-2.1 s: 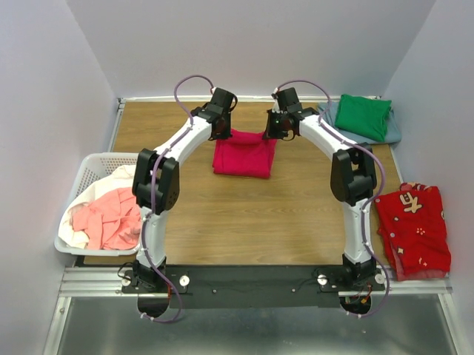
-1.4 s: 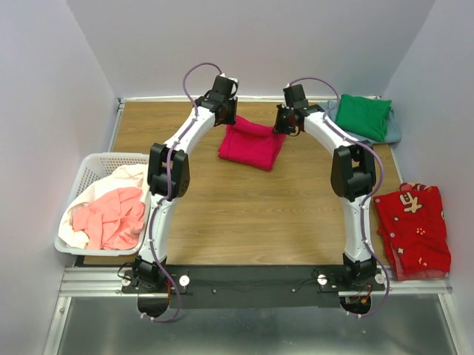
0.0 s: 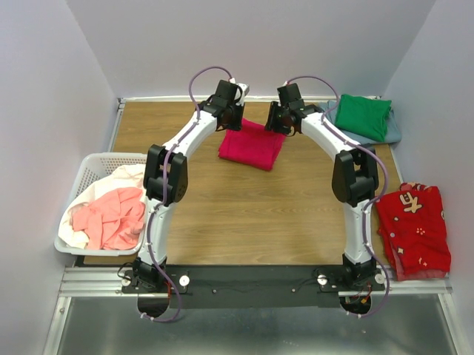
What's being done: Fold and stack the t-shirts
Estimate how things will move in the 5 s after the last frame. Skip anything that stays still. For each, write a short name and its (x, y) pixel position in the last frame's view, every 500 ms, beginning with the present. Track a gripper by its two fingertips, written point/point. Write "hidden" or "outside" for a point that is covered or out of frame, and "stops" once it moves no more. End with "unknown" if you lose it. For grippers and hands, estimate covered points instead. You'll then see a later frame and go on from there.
folded magenta t-shirt: (252, 144) (251, 144) (259, 139) (266, 135) (266, 135) (266, 135) (266, 135) (265, 136) (266, 138) stops
robot's left gripper: (238, 127)/(240, 128) (241, 131)/(242, 131) (242, 119)/(242, 119) (231, 135)/(232, 135) (232, 136)/(235, 136) (237, 143)/(240, 143) (234, 143)/(237, 144) (232, 143)/(235, 143) (231, 142)/(234, 143) (231, 143)/(233, 143) (227, 127)/(229, 127)
robot's right gripper: (265, 129)/(273, 131) (262, 133)/(269, 135) (272, 131)/(279, 133) (279, 129)/(286, 131) (276, 127)/(286, 129) (270, 131)/(279, 133) (261, 143)/(270, 145) (267, 155)/(275, 157) (273, 158)/(281, 159) (285, 160)/(293, 162) (288, 151)/(296, 152)

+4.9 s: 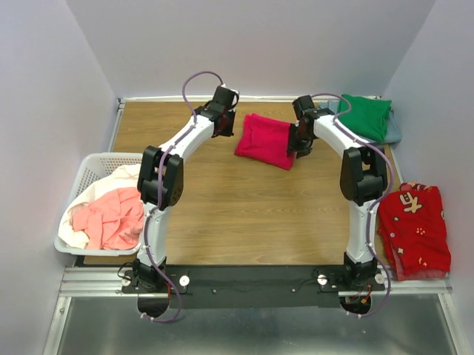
folded magenta t-shirt: (267, 141) (267, 141) (267, 141) (267, 141) (272, 142) (278, 143) (281, 144) (281, 144) (281, 143) (278, 149) (273, 160)
robot's left gripper: (226, 133)/(228, 133) (241, 127)/(243, 127) (248, 136)/(250, 137) (244, 138)/(245, 138) (233, 141)/(235, 141) (233, 142)/(234, 142) (261, 137)/(262, 137) (265, 144)/(265, 144) (262, 153)/(262, 153) (258, 158)/(259, 158) (251, 173)/(251, 173)
robot's right gripper: (289, 156)/(297, 157) (281, 144)/(288, 145) (274, 143)/(281, 145) (275, 149)/(282, 151) (280, 149)/(287, 151) (289, 148)/(296, 150) (284, 119)/(292, 121) (277, 131)/(284, 133) (274, 128)/(281, 131) (270, 130)/(277, 133) (269, 147)/(275, 150)

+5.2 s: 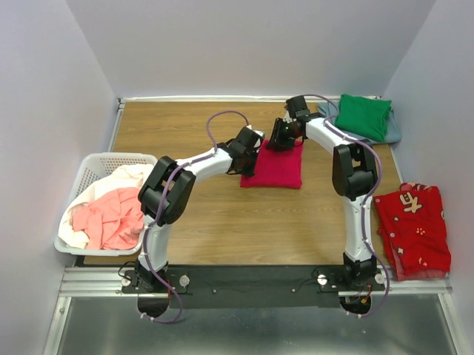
folded magenta t-shirt: (272, 164) (272, 164) (272, 164) (262, 161) (260, 160) (260, 160) (260, 160) (260, 160) (259, 160) (258, 160) (298, 123)
robot's left gripper: (251, 175)/(252, 175) (255, 151)/(256, 151) (252, 151)/(252, 151) (235, 148)/(235, 148) (235, 147)/(235, 147) (223, 120)/(240, 123) (211, 124)/(228, 126) (202, 116)/(220, 117) (196, 115)/(214, 115) stops
robot's right gripper: (268, 148)/(275, 150) (277, 138)/(285, 140) (282, 158)/(291, 161) (286, 166)/(295, 169) (286, 167)/(295, 169) (289, 152)/(299, 154) (286, 155)/(302, 158) (283, 158)/(297, 163) (274, 157)/(281, 160) (281, 159)/(281, 159) (311, 112)/(311, 112)

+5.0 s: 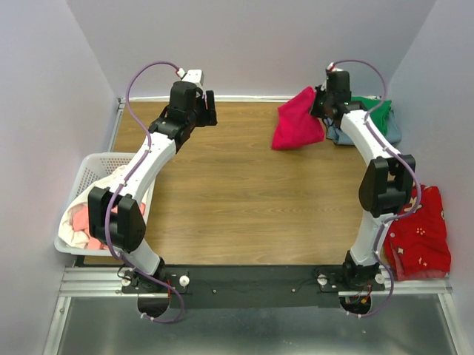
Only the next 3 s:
folded magenta t-shirt: (298, 123) (339, 112) (355, 108) (360, 115) stops
robot's left gripper: (197, 113)/(214, 113) (198, 112)/(216, 112) (201, 107)/(219, 107) (204, 107)/(221, 107) (204, 107)/(222, 107) (207, 107)/(225, 108) (206, 108)/(224, 110)
robot's right gripper: (311, 111)/(311, 111) (356, 94)/(356, 94) (386, 92)/(386, 92) (375, 117)/(382, 120) (375, 115)/(387, 121) (357, 89)/(371, 95) (291, 125)/(305, 127)

